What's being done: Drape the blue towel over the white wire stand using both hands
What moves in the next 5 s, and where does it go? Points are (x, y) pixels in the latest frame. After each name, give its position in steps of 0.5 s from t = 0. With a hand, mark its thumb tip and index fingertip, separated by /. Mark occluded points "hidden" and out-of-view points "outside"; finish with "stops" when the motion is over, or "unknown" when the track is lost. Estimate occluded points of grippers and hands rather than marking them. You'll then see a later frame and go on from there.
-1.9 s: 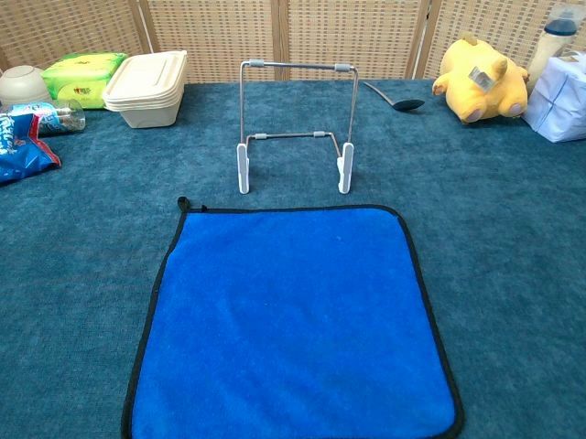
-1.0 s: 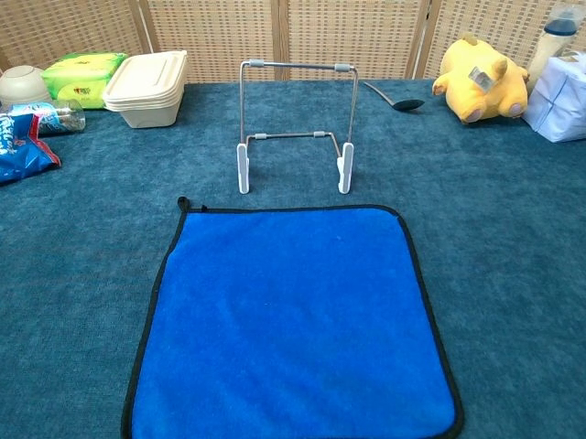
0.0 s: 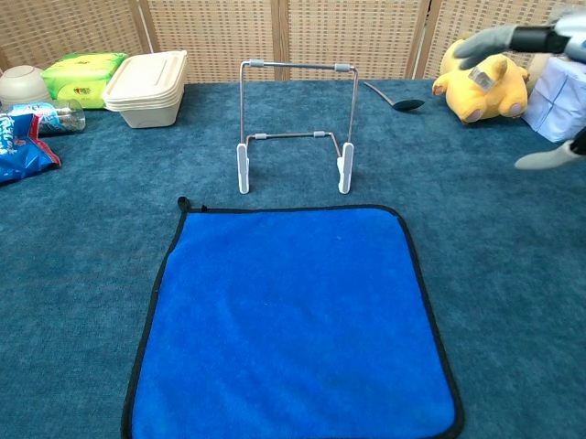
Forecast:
blue towel with black trim: (290, 322) (290, 322) (290, 322) (290, 322) (290, 322) (289, 322) (284, 322) (278, 322) (274, 322) stops
right robot hand: (517, 165)/(456, 54) (450, 237)/(365, 138) (437, 268)/(348, 182) (432, 288)/(343, 210) (431, 293)/(343, 220) (424, 293)/(335, 223) (402, 284)/(319, 220) (381, 277)/(309, 227) (368, 273)/(323, 251) (360, 262)/(330, 260) (355, 259)/(337, 266)

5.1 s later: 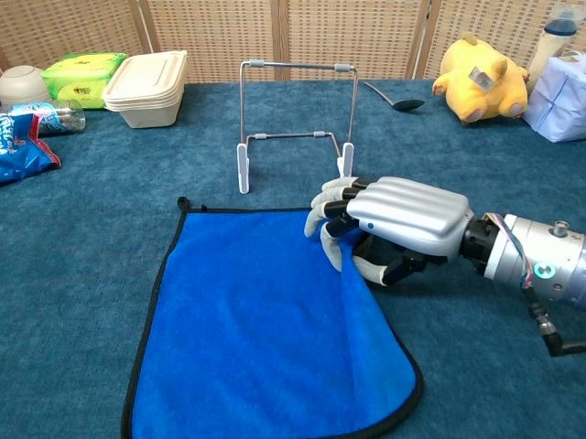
blue towel with black trim: (269, 321) (268, 320) (268, 320) (268, 320) (268, 319) (268, 319) (269, 318) (270, 318) (272, 318) (279, 316) (285, 314)
left robot hand: outside outside outside (76, 272)/(126, 226) (108, 289)/(165, 243) (134, 301)/(196, 253) (147, 307)/(210, 260) (151, 305)/(213, 258) (165, 298)/(222, 255) (183, 288)/(233, 255) (199, 280)/(244, 257)
right robot hand: (353, 259)/(340, 269) (354, 252)/(340, 262) (358, 249)/(341, 259) (360, 250)/(343, 260) (364, 251)/(348, 260) (368, 249)/(350, 258) (371, 246)/(353, 254) (371, 246)/(353, 254) (373, 244)/(355, 252) (377, 240)/(359, 247) (381, 234)/(363, 241)

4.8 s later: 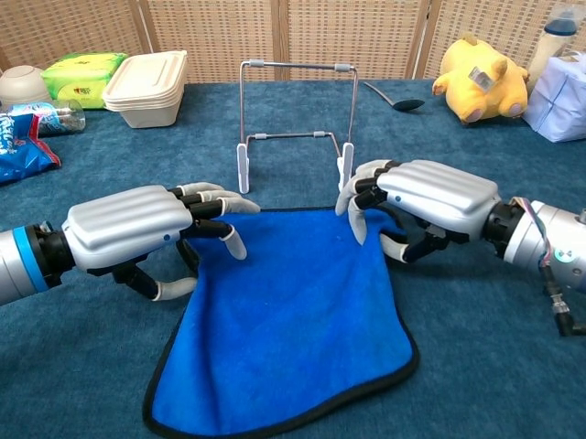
blue towel with black trim: (283, 315) (287, 313) (288, 312) (289, 310) (289, 303) (278, 253) (271, 156) (272, 62) (267, 9) (265, 13) (273, 29)
left robot hand: (195, 283)/(242, 257) (204, 275)/(248, 257) (204, 272)/(221, 273) (200, 266)/(212, 269) (187, 244)/(201, 247) (164, 186)/(181, 188) (134, 84)/(155, 85) outside outside outside outside
right robot hand: (380, 236)/(362, 243) (384, 230)/(365, 237) (383, 229)/(365, 236) (382, 228)/(364, 235) (378, 217)/(358, 223) (380, 168)/(356, 170) (400, 76)/(372, 73) outside outside outside outside

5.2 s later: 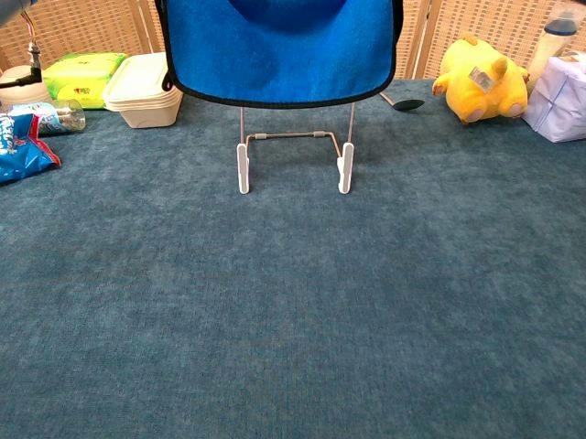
blue towel with black trim: (279, 38) (287, 47) (292, 52) (299, 54) (301, 56) (303, 61) (304, 67) (318, 86) (322, 100) (308, 107) (308, 107)
left robot hand: outside (164, 0)/(181, 0) (173, 0)/(189, 0) (180, 1)/(195, 0) (182, 4)/(197, 0) (182, 8)/(196, 0) (182, 15)/(193, 7) (178, 24)/(196, 12) (169, 24)/(194, 6) (156, 14)/(181, 0) (101, 0)/(128, 0)
right robot hand: outside (403, 0)/(385, 0) (407, 0)/(390, 0) (415, 0)/(397, 0) (418, 1)/(400, 0) (420, 5)/(403, 0) (424, 13)/(407, 7) (430, 27)/(413, 17) (438, 43)/(419, 26) (448, 64)/(426, 36) (478, 69)/(450, 33)

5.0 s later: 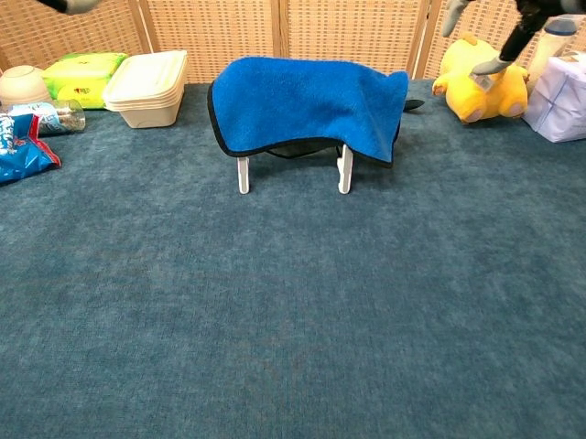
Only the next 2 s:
right robot hand: (474, 70)/(446, 35) (528, 45)/(504, 2) outside outside outside

